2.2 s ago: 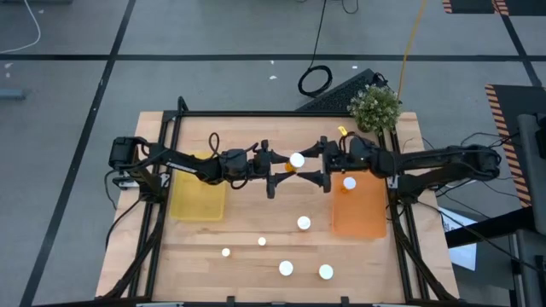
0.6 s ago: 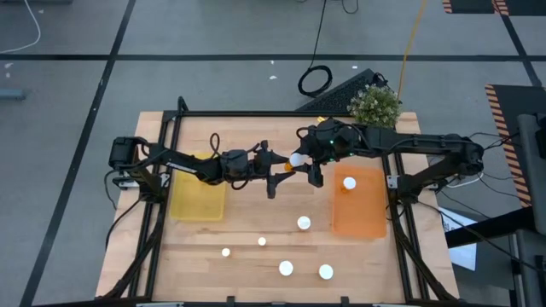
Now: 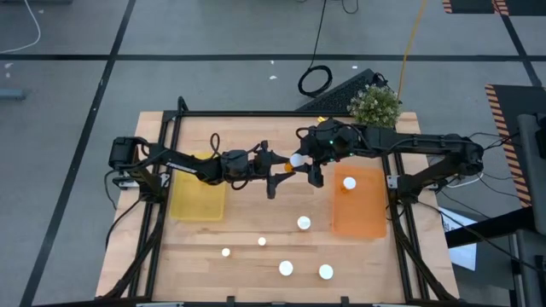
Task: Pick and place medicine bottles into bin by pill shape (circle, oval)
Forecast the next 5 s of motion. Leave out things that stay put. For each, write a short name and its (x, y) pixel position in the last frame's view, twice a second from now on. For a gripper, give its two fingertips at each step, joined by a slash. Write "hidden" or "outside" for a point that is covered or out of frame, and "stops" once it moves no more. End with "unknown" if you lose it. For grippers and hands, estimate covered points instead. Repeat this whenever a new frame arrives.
large amber pill bottle with white cap: (293, 163) (300, 165) (309, 169) (328, 180) (349, 187) (359, 186) (361, 185) hidden hidden hidden hidden
robot's right gripper: (292, 169)/(293, 157) (296, 169)/(296, 157) (305, 172)/(307, 161) (324, 183)/(327, 173) (346, 192)/(351, 183) (360, 190)/(368, 182) (361, 186)/(369, 180) (357, 186)/(367, 177) (352, 180)/(362, 170) (328, 188)/(334, 175) (309, 221)/(309, 201)

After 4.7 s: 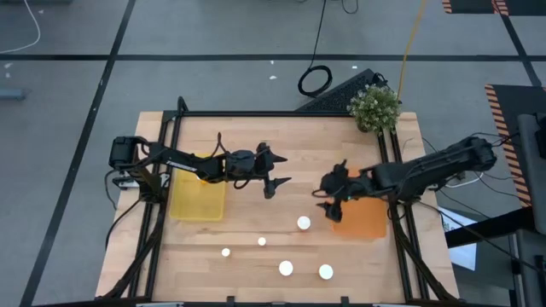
large amber pill bottle with white cap: (304, 223) (304, 223) (304, 223) (304, 223) (305, 223) (322, 213) (339, 204) (352, 197) hidden hidden hidden
robot's right gripper: (317, 203)/(321, 187) (305, 229)/(305, 209) (301, 233)/(300, 213) (301, 234)/(300, 215) (301, 233)/(300, 219) (306, 229)/(306, 217) (325, 211)/(326, 199) (353, 201)/(357, 190) (357, 202)/(361, 192) (357, 205)/(361, 194) (358, 208)/(363, 194)

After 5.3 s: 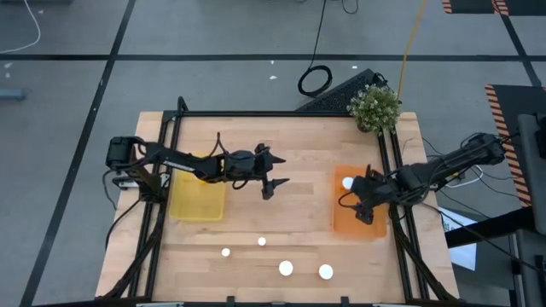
robot's left gripper: (286, 162)/(290, 179) (274, 184)/(276, 203) (262, 218)/(262, 238) (267, 232)/(265, 253) (265, 230)/(263, 250) (265, 232)/(265, 250) (263, 236)/(264, 246) (263, 237)/(263, 245) (250, 222)/(251, 230) (230, 198)/(230, 206) (211, 188)/(213, 195)
robot's right gripper: (353, 208)/(358, 194) (336, 207)/(338, 191) (327, 206)/(327, 188) stops

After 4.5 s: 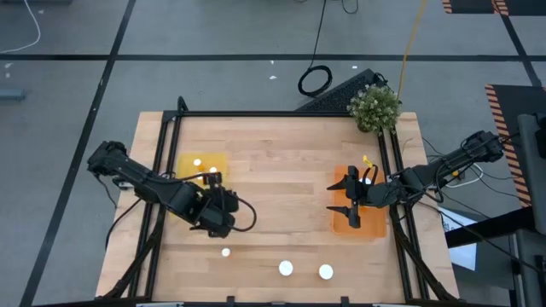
robot's left gripper: (230, 198)/(230, 206) (211, 188)/(213, 195) (210, 188)/(212, 195) (209, 184)/(214, 195) (212, 182)/(217, 195) (217, 197)/(222, 211) (220, 219)/(223, 234) (225, 235)/(225, 251) (228, 247)/(228, 263) stops

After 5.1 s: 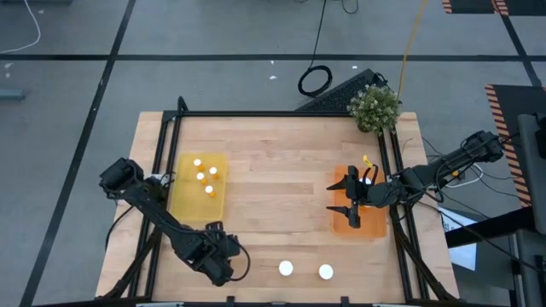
robot's left gripper: (228, 244)/(231, 259) (227, 245)/(230, 259) (226, 249)/(227, 257) (222, 243)/(223, 251) (214, 226)/(215, 234) (202, 206)/(204, 215) (195, 197)/(197, 204) (192, 196)/(195, 203) (192, 197)/(195, 204) (192, 195)/(197, 206) (201, 179)/(207, 190)

